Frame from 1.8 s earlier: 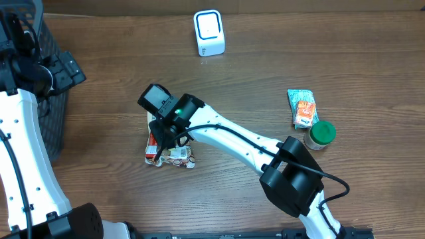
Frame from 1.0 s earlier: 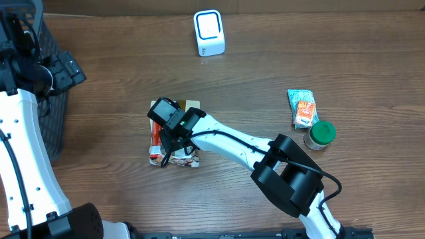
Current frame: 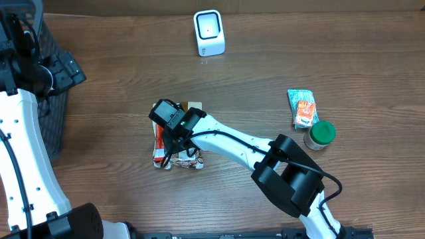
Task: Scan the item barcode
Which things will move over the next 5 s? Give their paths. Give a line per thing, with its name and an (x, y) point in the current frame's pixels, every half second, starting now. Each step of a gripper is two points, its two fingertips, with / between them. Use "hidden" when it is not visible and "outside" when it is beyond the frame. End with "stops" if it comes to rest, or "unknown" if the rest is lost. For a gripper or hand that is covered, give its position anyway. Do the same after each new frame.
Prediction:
yellow highlighter: hidden hidden (181, 121) (211, 123) (218, 121) (217, 120) (219, 122) (218, 134) (205, 176) (203, 177) (209, 153)
robot's right gripper: (175, 145)/(182, 142) (179, 144)/(182, 143) (187, 135)/(189, 134) (215, 133)/(216, 133) (226, 132)/(226, 131) (226, 132)/(226, 131) (226, 132)/(226, 131) (225, 145)/(226, 143) (212, 195)/(213, 194) (213, 198)/(213, 196) (217, 162)/(218, 159)

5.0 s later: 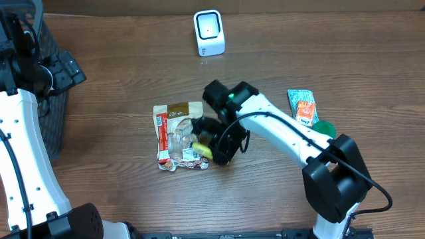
yellow highlighter: (209, 153) (212, 143) (215, 133) (215, 119) (214, 106) hidden hidden hidden hidden hidden (222, 29)
robot's right gripper: (217, 162)/(218, 159) (223, 149)/(225, 147) (224, 140)/(226, 138) (222, 124)/(224, 122) (224, 100)/(226, 97) (215, 46)/(218, 44) (208, 28)/(211, 26) (220, 33)/(222, 31) (217, 38)/(219, 36) (220, 31)/(222, 30) (230, 36)/(232, 35)

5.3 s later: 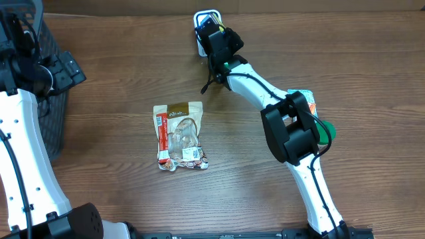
yellow highlighter: (221, 27) (217, 26) (214, 27) (220, 26) hidden hidden (284, 110) (290, 134) (290, 134) hidden (291, 134)
robot's right gripper: (229, 34)/(231, 33) (227, 34)/(228, 32) (226, 34)/(227, 32) (228, 34)/(229, 32) (244, 71)/(248, 69) (270, 110)/(273, 110) (280, 120)/(288, 119) (281, 115)/(292, 114) (249, 108)/(259, 108) (195, 121)/(208, 119) (190, 123)/(201, 121)

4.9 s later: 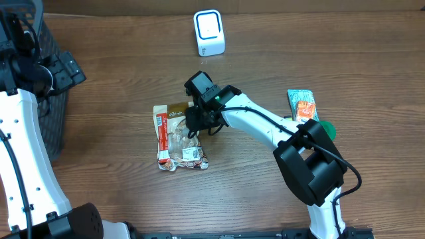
robot's right gripper: (189, 125)/(200, 122) (172, 119)/(197, 114) (166, 130)/(181, 127) (157, 141)/(158, 141) (157, 143)/(160, 142) (158, 147)/(165, 145) (158, 147)/(166, 145) (159, 148)/(168, 146) (160, 150)/(169, 147) (166, 151)/(167, 151) (162, 155)/(168, 153)

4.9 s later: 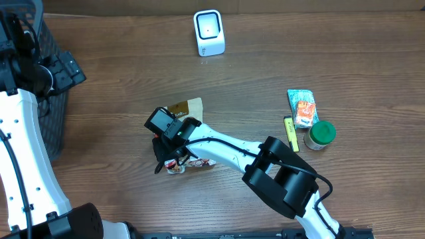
red stick packet: (163, 144) (163, 146) (165, 144) (179, 139) (200, 147) (202, 153) stops
robot's right gripper: (162, 154)/(168, 152) (165, 155)/(167, 154) (166, 156)/(166, 156) (188, 148)/(188, 148) (211, 154)/(211, 154) (203, 167)/(210, 160) (204, 171)/(214, 161) (212, 162)/(223, 154) (212, 165)/(222, 157) (210, 166)/(221, 158) (212, 167)/(221, 160)

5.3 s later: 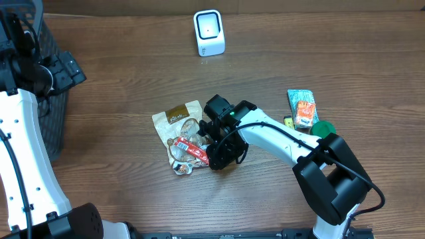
red stick packet: (197, 153) (202, 150) (202, 149) (201, 162) (200, 180) (197, 165) (200, 110) (199, 32) (208, 15) (223, 14) (223, 16)
robot's right gripper: (213, 168)/(221, 162) (216, 165)/(218, 164) (218, 164)/(218, 164) (218, 175)/(218, 174) (223, 190)/(222, 189) (216, 173)/(216, 172) (220, 132)/(220, 132) (223, 41)/(224, 41) (219, 23)/(219, 22) (242, 24)/(242, 23) (240, 35)/(240, 35)

